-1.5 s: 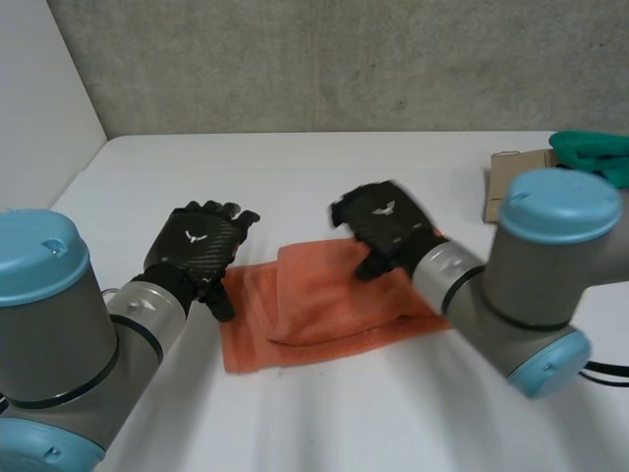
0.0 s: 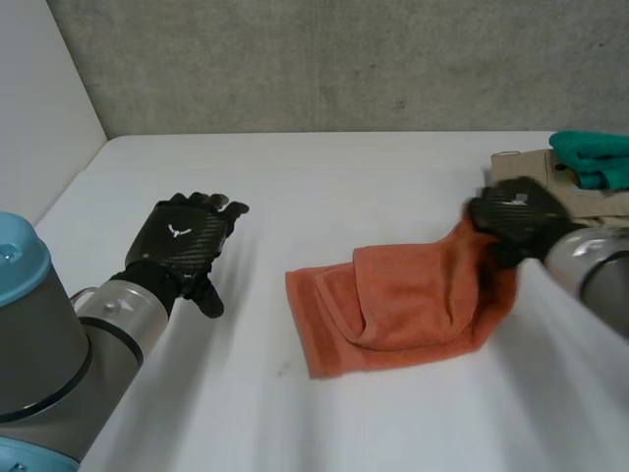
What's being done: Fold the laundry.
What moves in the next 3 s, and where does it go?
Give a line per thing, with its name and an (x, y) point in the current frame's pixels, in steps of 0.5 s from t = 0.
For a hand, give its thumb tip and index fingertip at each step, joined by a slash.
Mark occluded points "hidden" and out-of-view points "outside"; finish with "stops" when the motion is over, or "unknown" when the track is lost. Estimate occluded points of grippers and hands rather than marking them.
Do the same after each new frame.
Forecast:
orange towel: (403, 299) (369, 307) (356, 311) (356, 311) (357, 304) (358, 292) (359, 285)
left robot hand: (215, 312)/(246, 207) (257, 273)/(291, 167) (333, 304)/(367, 203) (318, 296)/(357, 192) (327, 310)/(386, 201) (350, 339)/(442, 224) (365, 356)/(476, 237)
right robot hand: (486, 265)/(471, 218) (415, 275)/(387, 190) (407, 299)/(372, 212) (415, 302)/(370, 212) (411, 307)/(367, 229) (397, 313)/(365, 258) (389, 317)/(364, 275)

